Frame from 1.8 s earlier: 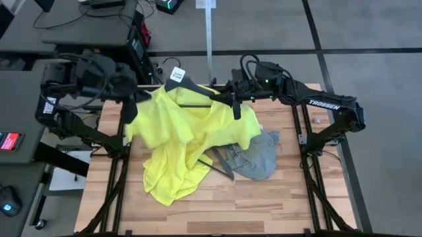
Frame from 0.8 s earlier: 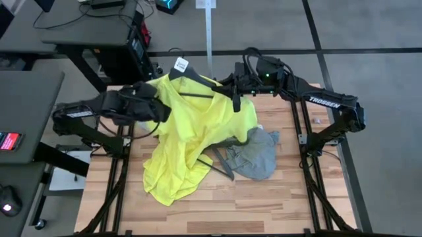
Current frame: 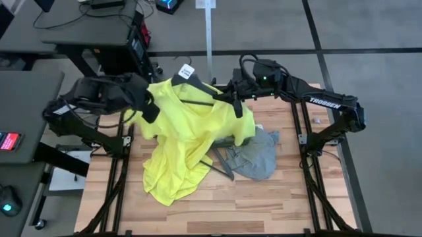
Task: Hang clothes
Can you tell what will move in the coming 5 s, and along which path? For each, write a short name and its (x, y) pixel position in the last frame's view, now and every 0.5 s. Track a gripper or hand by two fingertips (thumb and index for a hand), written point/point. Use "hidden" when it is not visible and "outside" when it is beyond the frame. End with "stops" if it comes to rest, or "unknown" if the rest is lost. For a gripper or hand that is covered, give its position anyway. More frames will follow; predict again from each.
yellow T-shirt: (187, 134) (186, 137) (188, 138) (191, 139) (193, 139) (193, 139) (193, 137) (191, 136) (192, 135) (192, 130) (192, 124)
black hanger with white label: (189, 88) (189, 102) (190, 104) (192, 102) (194, 101) (195, 98) (194, 96) (193, 93) (194, 91) (193, 84) (191, 75)
robot's left gripper: (152, 93)/(152, 93) (143, 87)/(143, 87) (153, 113)/(153, 114) (150, 105)/(151, 108) (168, 106)/(168, 114) (183, 102)/(183, 109) (168, 93)/(169, 101) (165, 95)/(166, 102) (180, 100)/(181, 106) (178, 89)/(178, 89) (177, 84)/(177, 84)
robot's right gripper: (213, 97)/(213, 95) (214, 105)/(214, 104) (221, 102)/(221, 101) (222, 101)/(222, 100) (221, 102)/(221, 101) (222, 102)/(222, 100) (222, 100)/(222, 99) (221, 98)/(221, 96) (221, 99)/(221, 97) (227, 82)/(228, 76) (225, 86)/(225, 80)

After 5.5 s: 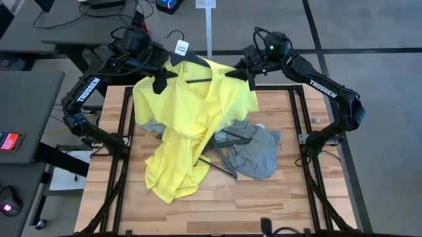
yellow T-shirt: (191, 117) (192, 97) (193, 77) (196, 63) (200, 43) (202, 45) (202, 44) (198, 46) (199, 52) (203, 58) (200, 59)
black hanger with white label: (189, 66) (196, 41) (202, 19) (206, 5) (208, 1) (210, 1) (209, 1) (205, 2) stops
hand on the right: outside outside outside (281, 224)/(290, 217) (275, 191)/(285, 182) (276, 186)/(286, 178) (278, 189)/(289, 180) (285, 194)/(294, 184) outside outside outside
robot's left gripper: (177, 75)/(178, 76) (160, 31)/(166, 37) (156, 26)/(161, 33) (161, 39)/(165, 45) (160, 44)/(164, 50) (160, 46)/(164, 52) (160, 46)/(164, 52) (158, 50)/(163, 56) (158, 52)/(162, 57) stops
robot's right gripper: (226, 71)/(226, 70) (237, 44)/(237, 43) (235, 44)/(235, 43) (236, 26)/(236, 25) (235, 8)/(235, 7) (236, 9)/(236, 8) (236, 12)/(238, 9) (244, 34)/(248, 34) (229, 75)/(233, 73) (243, 86)/(249, 84) (246, 85)/(252, 84)

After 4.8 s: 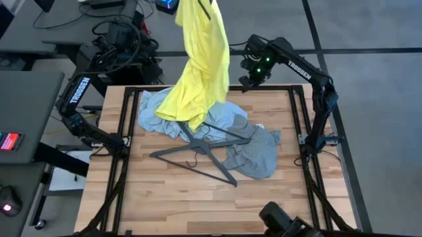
yellow T-shirt: (199, 60) (201, 57) (204, 55) (204, 54) (204, 47) (221, 28) (209, 33) stops
black hanger with white label: (204, 3) (205, 3) (205, 3) (206, 3) (208, 2) (220, 1) (215, 2) (212, 2) stops
hand on the right: outside outside outside outside (220, 202)/(231, 195) (245, 174)/(258, 167) (256, 201)/(270, 192) outside outside outside outside
robot's left gripper: (157, 54)/(161, 60) (158, 54)/(161, 60) (158, 53)/(162, 59) (157, 55)/(161, 61) (156, 57)/(160, 62) (156, 57)/(161, 62) (156, 58)/(161, 63) (164, 81)/(167, 86) (165, 88)/(168, 93) (174, 111)/(176, 116) (179, 123)/(181, 128)
robot's right gripper: (243, 92)/(248, 90) (246, 66)/(250, 64) (221, 88)/(222, 83) (194, 91)/(198, 89) (203, 56)/(207, 57) (226, 26)/(230, 27) (225, 47)/(227, 48) (227, 67)/(229, 60) (231, 88)/(234, 80) (232, 112)/(234, 103) (248, 122)/(250, 112)

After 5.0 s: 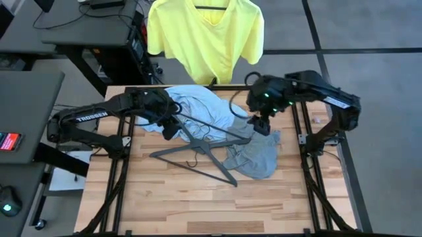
robot's left gripper: (179, 123)/(181, 128) (174, 111)/(177, 115) (178, 100)/(180, 105) (183, 100)/(186, 104) (180, 94)/(180, 94) (176, 80)/(176, 80) (173, 87)/(174, 88) (179, 100)/(183, 104) (176, 100)/(179, 104) (175, 100)/(175, 100) (178, 85)/(178, 85)
robot's right gripper: (248, 122)/(250, 112) (254, 117)/(259, 107) (255, 117)/(262, 109) (253, 124)/(260, 117) (246, 124)/(252, 116) (221, 110)/(226, 102) (219, 105)/(223, 97) (226, 111)/(231, 103) (228, 110)/(233, 103) (228, 108)/(232, 101) (216, 105)/(220, 97)

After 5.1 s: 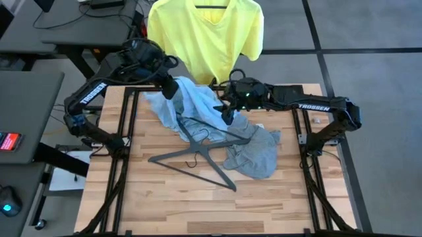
dark gray hanger: (196, 162) (196, 163) (196, 164) (196, 166) (197, 176) (197, 183) stops
light blue shirt: (192, 109) (193, 110) (195, 113) (195, 111) (194, 98) (195, 98) (195, 109) stops
robot's left gripper: (179, 84)/(179, 84) (182, 86)/(182, 86) (185, 97)/(185, 97) (183, 98)/(183, 98) (168, 62)/(168, 62) (168, 71)/(168, 71) (171, 81)/(171, 81) (171, 82)/(171, 82) (169, 85)/(169, 85) (170, 87)/(170, 87) (171, 89)/(171, 89)
robot's right gripper: (213, 108)/(217, 100) (191, 126)/(195, 119) (182, 103)/(189, 98) (193, 103)/(194, 103) (219, 77)/(219, 77) (221, 80)/(221, 80) (225, 99)/(227, 95) (222, 144)/(223, 135) (220, 152)/(220, 144) (220, 145)/(220, 139) (219, 147)/(220, 136)

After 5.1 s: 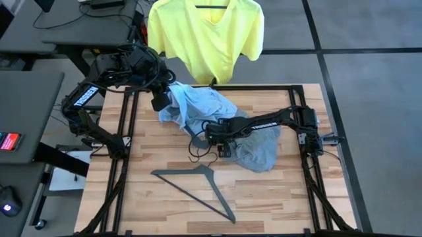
dark gray hanger: (208, 130) (208, 131) (208, 132) (210, 130) (210, 128) (200, 120) (190, 115) (189, 112) stops
robot's left gripper: (171, 89)/(171, 89) (171, 89)/(171, 89) (171, 89)/(171, 89) (168, 82)/(168, 82) (169, 79)/(169, 79) (175, 84)/(175, 84) (186, 88)/(186, 88) (186, 90)/(186, 92) (183, 79)/(184, 87) (182, 72)/(184, 81) (169, 74)/(171, 82)
robot's right gripper: (219, 146)/(219, 136) (225, 146)/(225, 136) (226, 143)/(226, 140) (237, 149)/(236, 147) (228, 144)/(228, 142) (210, 134)/(210, 133) (198, 127)/(197, 125) (197, 124)/(196, 122) (195, 118)/(195, 116) (195, 118)/(195, 116) (196, 124)/(196, 122)

